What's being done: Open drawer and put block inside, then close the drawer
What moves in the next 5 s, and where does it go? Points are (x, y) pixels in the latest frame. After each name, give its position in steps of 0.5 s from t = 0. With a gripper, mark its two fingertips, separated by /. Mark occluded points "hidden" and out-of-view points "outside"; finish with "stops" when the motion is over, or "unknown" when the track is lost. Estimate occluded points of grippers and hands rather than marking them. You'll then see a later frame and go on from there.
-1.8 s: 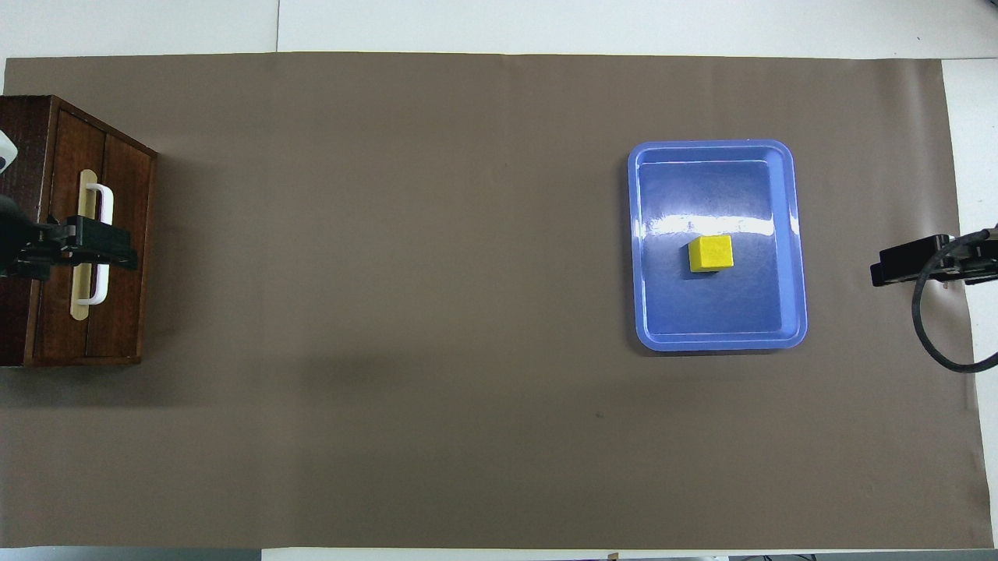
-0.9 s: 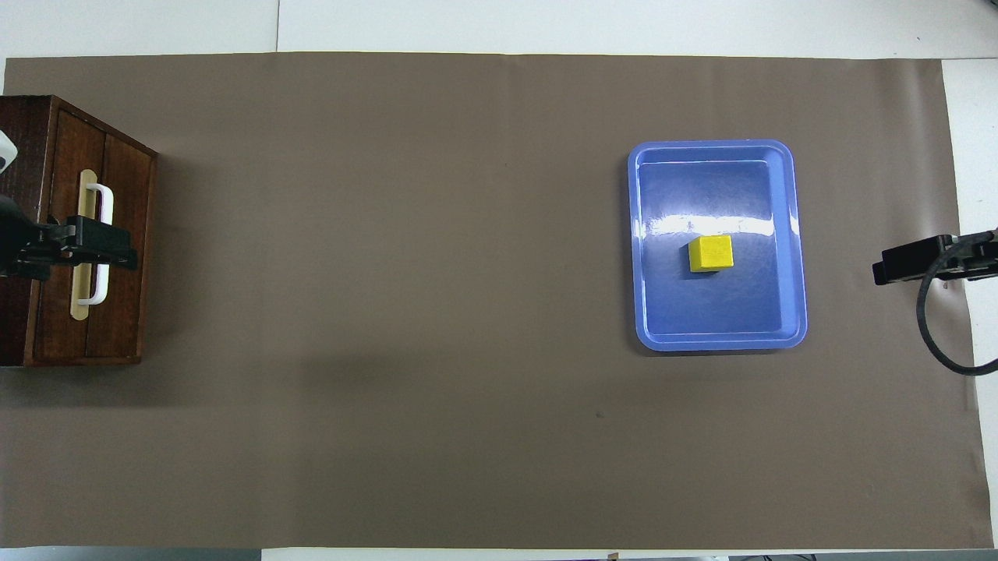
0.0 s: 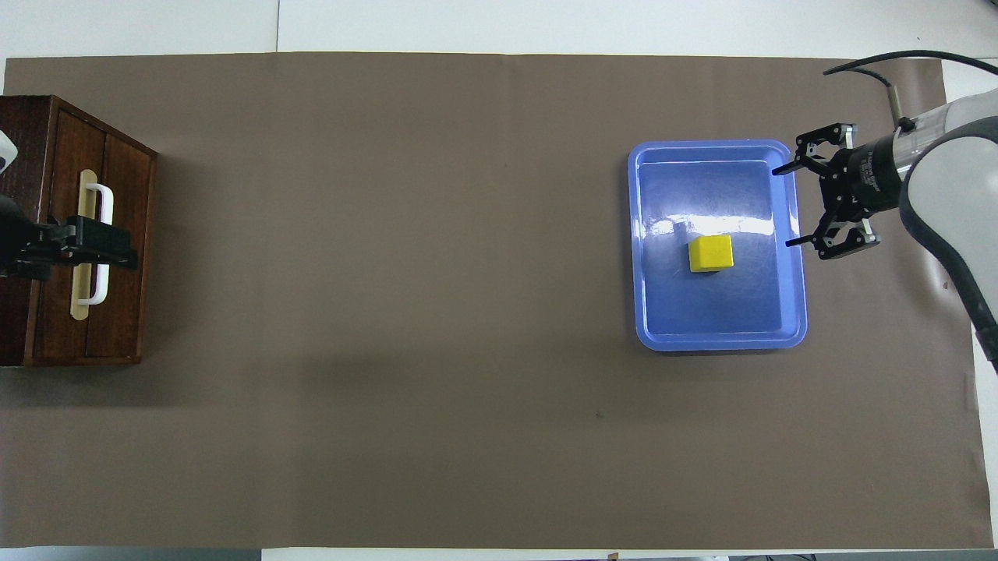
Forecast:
yellow block: (711, 254) (711, 254) (711, 254) (711, 254) (711, 254) (711, 254) (711, 254) (711, 254) (712, 253) (720, 235) (660, 200)
robot's left gripper: (127, 260)/(43, 270) (127, 260)/(43, 270) (127, 260)/(43, 270) (127, 260)/(43, 270) (127, 260)/(43, 270) (126, 260)/(42, 270) (120, 247)/(35, 257) (129, 214)/(45, 214) (160, 204)/(85, 198) (157, 217)/(85, 211) (172, 221)/(102, 216)
robot's right gripper: (790, 239)/(777, 175) (756, 266)/(750, 208) (747, 268)/(742, 212) (738, 270)/(735, 216) (733, 278)/(728, 225) (723, 278)/(719, 224) (717, 278)/(714, 226) (711, 271)/(708, 240) (712, 271)/(708, 240) (722, 242)/(719, 209) (660, 211)/(658, 176)

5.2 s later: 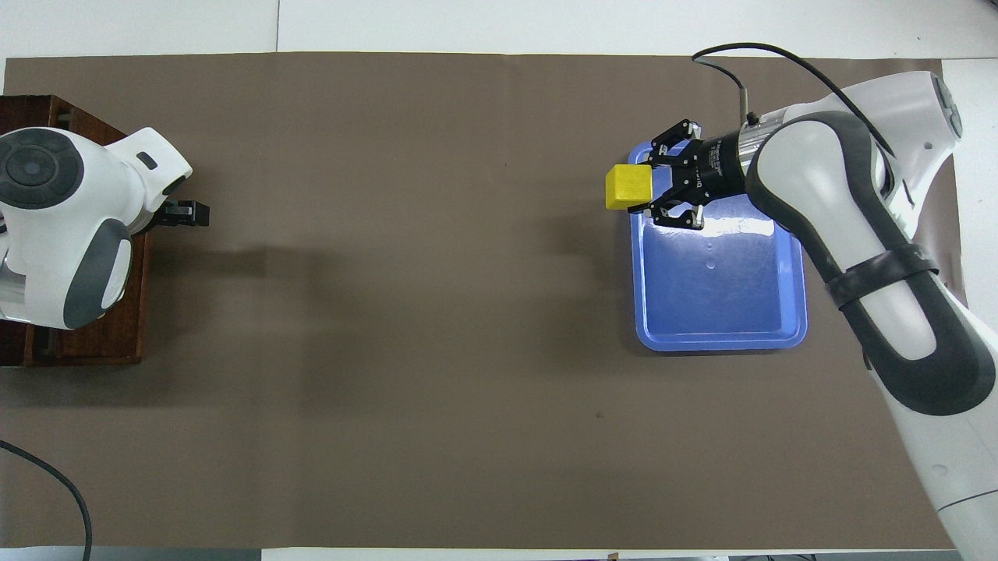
yellow block: (628, 187) (552, 186) (486, 192) (459, 205) (446, 201) (427, 214) stops
wooden drawer with white handle: (69, 237) (93, 235) (120, 234) stops
robot's left gripper: (186, 217)/(116, 213) (242, 214)/(175, 209) (279, 214)/(214, 213) (274, 211)/(207, 212) (288, 171)/(230, 211) (320, 163)/(310, 229) (374, 184)/(382, 250) (407, 194)/(416, 257) (408, 188)/(420, 250) (414, 196)/(422, 234) (414, 196)/(422, 234)
robot's right gripper: (629, 207)/(628, 173) (533, 211)/(535, 175) (488, 217)/(490, 181) (464, 223)/(462, 187) (453, 221)/(451, 186) (438, 233)/(435, 197) stops

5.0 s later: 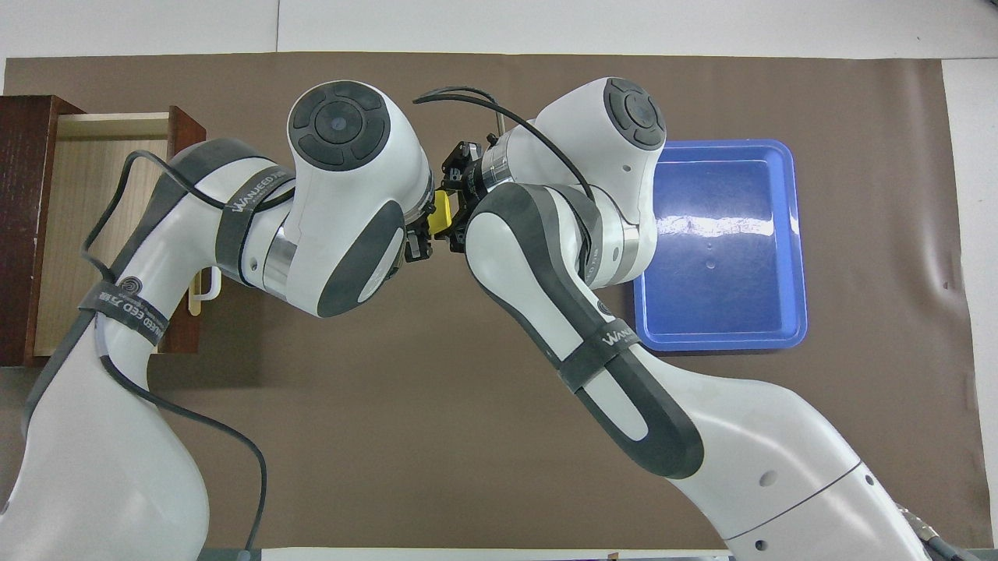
yellow block: (429, 214) (429, 213) (427, 207) (405, 192) (331, 184) (142, 178) (76, 195) (112, 225) (131, 242) stops
robot's left gripper: (414, 196)/(422, 234) (414, 196)/(421, 233) (408, 186)/(416, 223) (392, 170)/(399, 208) (294, 165)/(298, 205) (136, 156)/(136, 199) (72, 183)/(69, 225) (116, 217)/(114, 255) (114, 210)/(112, 260) (154, 173)/(157, 242) (202, 196)/(204, 260)
robot's right gripper: (440, 233)/(436, 197) (440, 232)/(436, 197) (450, 222)/(447, 179) (517, 206)/(513, 143) (699, 216)/(659, 154) (896, 242)/(820, 211) (948, 286)/(866, 274) (928, 269)/(845, 262) (941, 262)/(857, 257) (943, 253)/(859, 249) (951, 242)/(866, 237)

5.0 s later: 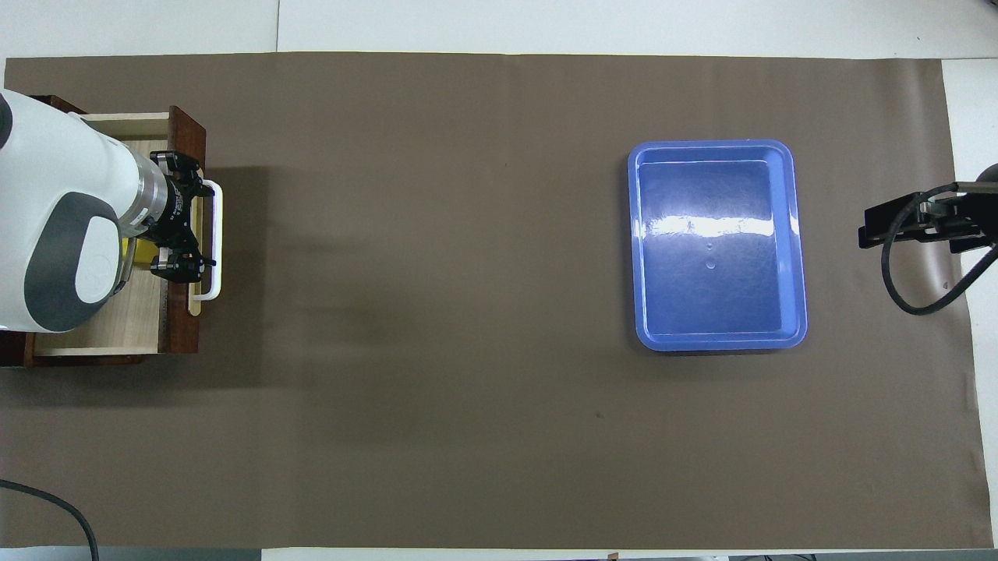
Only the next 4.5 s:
yellow block: (136, 245) (130, 245) (76, 245) hidden hidden hidden hidden hidden hidden hidden
wooden drawer with white handle: (122, 234) (118, 234) (93, 235) (76, 237) stops
robot's left gripper: (203, 195)/(205, 260) (177, 193)/(177, 257) (110, 195)/(109, 260) (63, 200)/(62, 265) (66, 202)/(55, 267) (70, 220)/(15, 275) (117, 275)/(38, 301) (129, 269)/(46, 281) (119, 270)/(33, 275) (109, 255)/(23, 260)

